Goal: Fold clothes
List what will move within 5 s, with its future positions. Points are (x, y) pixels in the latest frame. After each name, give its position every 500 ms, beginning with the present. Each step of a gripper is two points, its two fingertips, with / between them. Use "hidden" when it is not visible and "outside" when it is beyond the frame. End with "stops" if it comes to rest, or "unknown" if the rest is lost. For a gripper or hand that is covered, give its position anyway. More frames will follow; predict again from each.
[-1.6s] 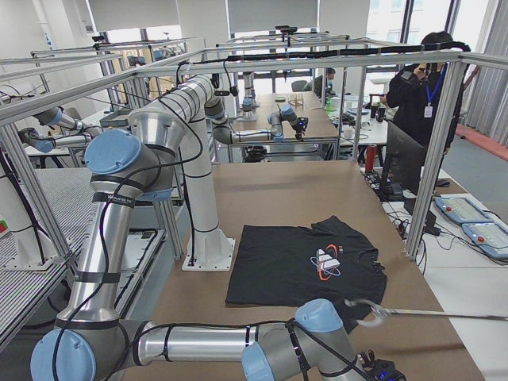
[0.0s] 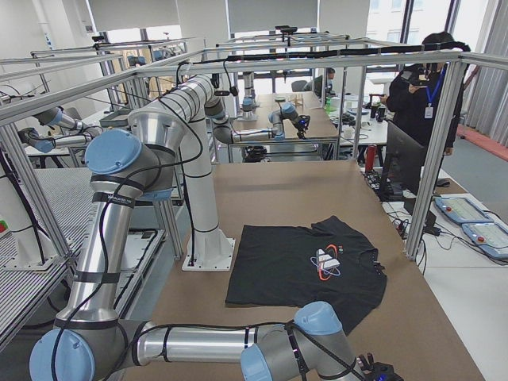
left gripper: outside outside outside (351, 369)/(356, 368) (346, 356)/(353, 356) (341, 342)/(348, 343) (340, 340)/(348, 342) (340, 338)/(347, 340) (341, 327)/(346, 328) (342, 316)/(345, 316) (340, 297)/(343, 297)

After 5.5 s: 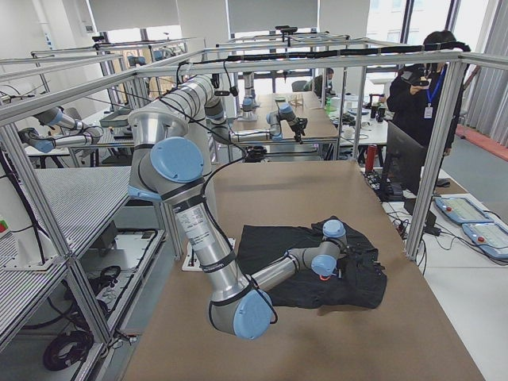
left gripper: (338, 278)/(341, 278) (335, 276)/(340, 276) (331, 275)/(338, 275) (326, 283)/(333, 284) (320, 291)/(327, 292) (314, 296)/(321, 297) (307, 297)/(314, 297) (301, 292)/(308, 293) (295, 289)/(302, 290) stops
right gripper: (296, 143)/(301, 144) (296, 143)/(300, 144) (295, 143)/(300, 144) (296, 143)/(300, 143) (296, 142)/(301, 143) (296, 142)/(301, 143) (299, 143)/(304, 144) (306, 150)/(311, 150) (313, 158)/(318, 158) (319, 177)/(323, 176) (325, 196)/(327, 194)

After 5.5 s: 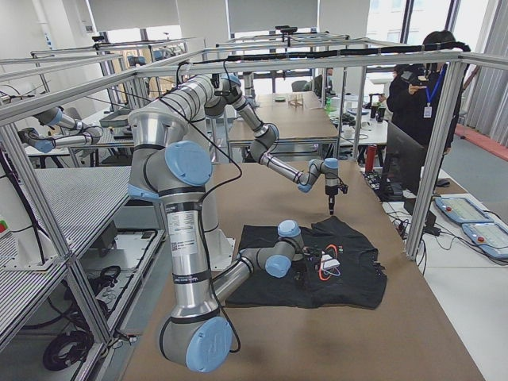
left gripper: (297, 287)/(304, 287) (297, 288)/(304, 289) (298, 289)/(305, 290) (298, 291)/(305, 292) (298, 293)/(305, 294) (298, 295)/(306, 296) (297, 296)/(305, 297) (296, 297)/(303, 297) stops
right gripper: (331, 215)/(332, 212) (332, 216)/(333, 213) (333, 217)/(334, 215) (333, 222)/(334, 220) (332, 227)/(334, 226) (332, 232)/(334, 231) (333, 234)/(335, 233) (334, 236)/(336, 234) (333, 232)/(336, 230) (327, 230)/(331, 228) (315, 231)/(319, 229)

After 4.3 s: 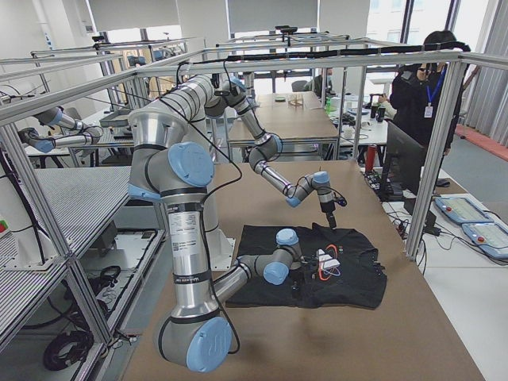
left gripper: (294, 298)/(301, 298) (294, 298)/(301, 298) (288, 297)/(295, 299) (280, 297)/(288, 299) (273, 297)/(281, 300) (254, 298)/(261, 301) (230, 298)/(237, 302) (228, 298)/(234, 301) (226, 297)/(231, 300) (224, 296)/(228, 299) (224, 295)/(228, 297)
right gripper: (332, 229)/(336, 227) (320, 231)/(324, 229) (310, 230)/(313, 228) (300, 229)/(303, 226) (290, 227)/(293, 224) (282, 226)/(284, 223) (275, 225)/(277, 223) (274, 224)/(276, 223) (274, 224)/(276, 222) (273, 223)/(275, 222) (259, 222)/(261, 220)

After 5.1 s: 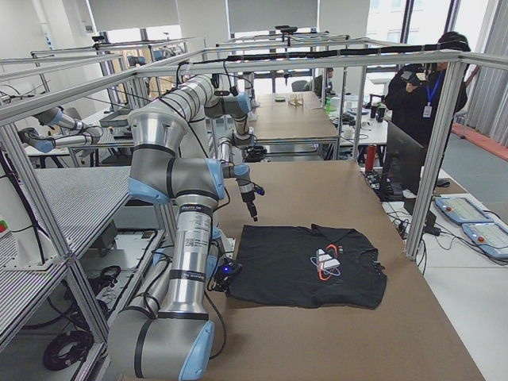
black printed T-shirt: (307, 267) (307, 267) (307, 267) (307, 267) (306, 266) (305, 265) (309, 265) (319, 265) (328, 264) (332, 264) (335, 264)
left gripper: (225, 294)/(228, 296) (225, 294)/(228, 296) (225, 294)/(228, 296) (225, 294)/(228, 296) (225, 291)/(228, 292) (225, 287)/(228, 288) (240, 283)/(244, 285) (270, 280)/(273, 281) (299, 277)/(302, 277) (319, 277)/(322, 278) (337, 281)/(341, 281)
right gripper: (255, 221)/(257, 220) (248, 225)/(251, 223) (244, 226)/(247, 225) (243, 226)/(245, 225) (242, 222)/(245, 221) (242, 218)/(244, 218) (252, 213)/(255, 212) (274, 206)/(277, 204) (296, 198)/(298, 197) (309, 199)/(312, 197) (322, 203)/(325, 201)

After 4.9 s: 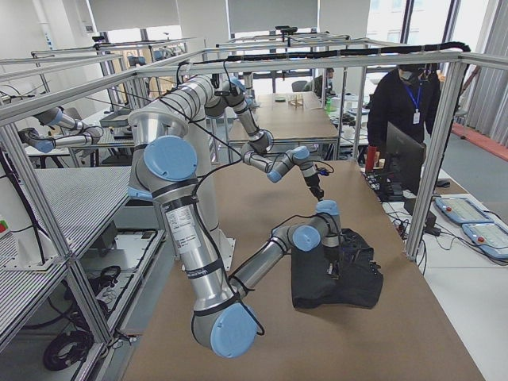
black printed T-shirt: (334, 264) (338, 265) (342, 266) (342, 267) (342, 268) (342, 268) (342, 268) (340, 268) (339, 268) (319, 271) (297, 275)
left gripper: (334, 279)/(337, 279) (349, 288)/(355, 289) (362, 296)/(370, 298) (350, 296)/(359, 298) (336, 297)/(345, 299) (314, 305)/(321, 308) (297, 309)/(303, 313) (295, 304)/(300, 306) (293, 298)/(297, 300) (276, 289)/(280, 291) (256, 280)/(260, 281)
right gripper: (319, 200)/(321, 198) (333, 212)/(336, 210) (346, 222)/(349, 220) (348, 219)/(352, 217) (350, 216)/(355, 213) (351, 215)/(356, 212) stops

